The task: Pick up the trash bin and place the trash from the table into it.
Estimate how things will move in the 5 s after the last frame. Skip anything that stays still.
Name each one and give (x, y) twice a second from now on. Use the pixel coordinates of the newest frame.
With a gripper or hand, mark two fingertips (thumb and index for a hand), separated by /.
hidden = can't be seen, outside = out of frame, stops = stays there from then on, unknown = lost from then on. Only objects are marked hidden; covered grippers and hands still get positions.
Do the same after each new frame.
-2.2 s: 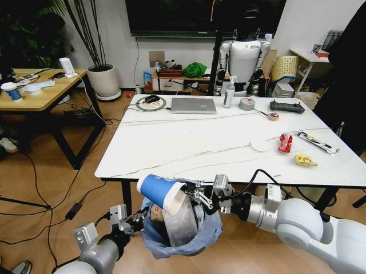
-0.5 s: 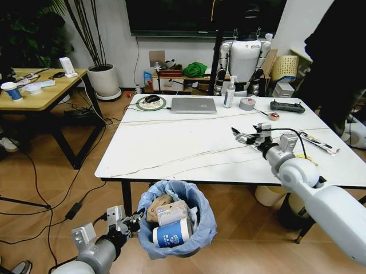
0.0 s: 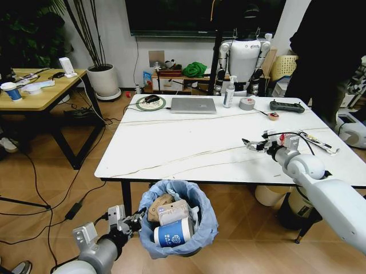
white cup lid: (261, 145) (261, 145) (259, 144) (258, 144) (244, 136) (213, 148) (176, 180) (165, 198) (155, 218) (153, 227) (152, 225)
robot's right gripper: (261, 136)/(245, 139) (258, 140)/(242, 144) (257, 145)/(245, 148) (254, 147)/(250, 147) (248, 142)/(248, 142) (207, 146)/(207, 146) (173, 193)/(173, 193) (170, 200)/(169, 201) (176, 189)/(170, 205) (224, 135)/(208, 146) (244, 134)/(227, 139)

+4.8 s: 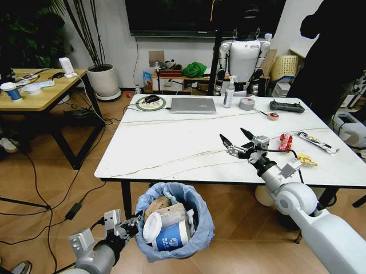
yellow snack wrapper: (305, 160) (305, 160) (305, 160) (304, 160) (299, 161) (288, 161) (276, 161) (263, 161) (249, 160) (240, 160) (236, 160)
red snack wrapper: (285, 143) (285, 143) (285, 143) (284, 143) (279, 143) (270, 143) (259, 143) (247, 143) (235, 143) (226, 143) (223, 143)
long black and white wrapper: (317, 143) (317, 143) (317, 143) (316, 143) (312, 143) (303, 143) (292, 143) (280, 143) (268, 142) (260, 142) (257, 142)
robot's right gripper: (240, 130)/(223, 136) (255, 147)/(238, 151) (268, 155)/(250, 156) (271, 157)/(253, 157) (273, 158)/(255, 157) (274, 158)/(256, 157) (276, 157)/(258, 157) (276, 157)/(258, 157) (276, 157)/(258, 156) (275, 155)/(257, 156) (259, 145)/(242, 150)

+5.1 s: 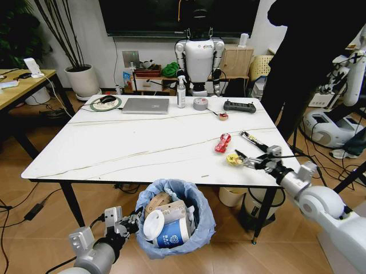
trash bin with blue liner: (176, 218) (176, 217) (176, 217) (176, 217) (176, 215) (176, 214) (178, 215) (180, 217) (183, 219) stops
blue paper cup: (172, 233) (172, 233) (172, 232) (172, 231) (172, 230) (172, 229) (173, 230) (175, 233) (178, 236) stops
white cup lid: (153, 224) (154, 224) (155, 223) (155, 223) (155, 222) (155, 221) (157, 222) (160, 224) (162, 227) stops
yellow snack wrapper: (236, 160) (236, 160) (236, 160) (236, 160) (234, 159) (234, 158) (211, 171) (187, 188) (181, 198) (178, 206) (180, 206)
robot's left gripper: (141, 209)/(141, 209) (142, 209)/(142, 209) (142, 208)/(142, 208) (143, 207)/(143, 207) (143, 207)/(143, 207) (143, 206)/(143, 206) (144, 206)/(144, 206) (147, 206)/(147, 206) (150, 209)/(150, 209) stops
robot's right gripper: (255, 144)/(238, 151) (246, 157)/(232, 167) (247, 159)/(232, 169) (249, 160)/(235, 168) (243, 162)/(237, 165) (239, 164)/(239, 164) (222, 150)/(222, 150) (195, 197)/(195, 197) (187, 207)/(187, 207) (191, 199)/(184, 212) (198, 196)/(184, 218)

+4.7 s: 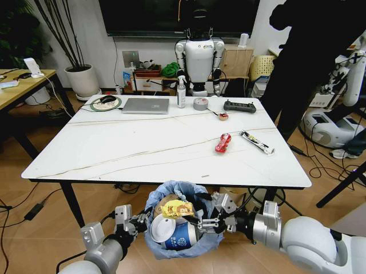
trash bin with blue liner: (184, 220) (185, 220) (186, 220) (184, 218) (182, 217) (182, 217) (181, 217) (180, 217) (179, 216) (179, 215) (178, 213)
blue paper cup: (180, 236) (181, 236) (181, 236) (179, 234) (178, 233) (178, 233) (177, 234) (176, 234) (175, 232) (174, 229) (173, 228)
white cup lid: (163, 228) (164, 228) (164, 227) (163, 226) (162, 224) (162, 224) (161, 225) (160, 225) (159, 224) (158, 222) (158, 221)
yellow snack wrapper: (177, 209) (182, 204) (187, 201) (190, 204) (192, 208) (195, 210) (195, 210) (194, 210) (192, 208) (192, 206) (191, 204)
human hand on the left: outside outside (267, 90)/(264, 94) outside outside (318, 82)/(321, 85) (341, 66)/(345, 65) (359, 54)/(364, 54) (342, 69)/(345, 76) (295, 97)/(294, 104) (312, 107)/(312, 112)
human hand on the right: outside outside outside outside outside outside outside outside outside (339, 71)/(339, 81) (328, 74)/(327, 80)
robot's right gripper: (195, 197)/(185, 216) (199, 199)/(185, 221) (212, 187)/(196, 205) (221, 180)/(205, 198) (225, 177)/(209, 195) (234, 147)/(215, 161) (251, 137)/(230, 141) (238, 135)/(219, 135) (236, 145)/(218, 144) (228, 147)/(211, 145) (227, 147)/(218, 146)

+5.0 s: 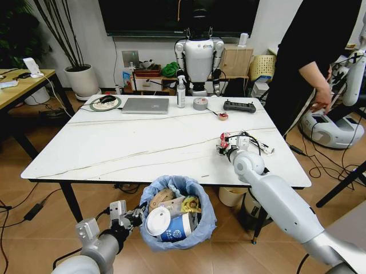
red snack wrapper: (224, 142) (222, 133) (197, 151) (171, 169) (171, 176) (169, 186) (161, 196) (162, 200) stops
human hand on the left: (312, 107)/(312, 112) (330, 116)/(339, 123) (323, 110)/(327, 116) (316, 104)/(316, 108) (319, 96)/(316, 98) (317, 95)/(315, 97) (318, 95)/(315, 97) (319, 94)/(316, 97) stops
human hand on the right: (328, 74)/(327, 80) (360, 60)/(357, 70) outside outside outside outside outside outside outside outside outside
robot's right gripper: (227, 147)/(218, 146) (223, 136)/(214, 136) (194, 133)/(185, 137) (171, 174)/(162, 184) (177, 180)/(169, 191) (175, 189)/(167, 200) (178, 187)/(165, 205) (191, 139)/(171, 151) (232, 131)/(215, 133) (262, 138)/(245, 141) (268, 144)/(251, 147)

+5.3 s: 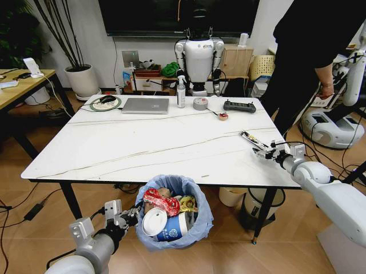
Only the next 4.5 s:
long black and white wrapper: (257, 142) (257, 142) (251, 135) (214, 136) (186, 162) (176, 181) (171, 173) (167, 174) (168, 190) (173, 194)
human hand on the left: (321, 94)/(317, 96) (321, 94)/(318, 96) (321, 94)/(318, 96) (322, 92)/(320, 95) (322, 91)/(319, 94) (328, 86)/(328, 91) outside outside outside outside
robot's right gripper: (270, 146)/(255, 149) (266, 149)/(259, 150) (259, 146)/(259, 146) (225, 136)/(225, 136) (200, 184)/(199, 185) (197, 195)/(197, 195) (188, 189)/(188, 189) (186, 189)/(186, 189) (184, 206)/(184, 206) (188, 206)/(188, 206)

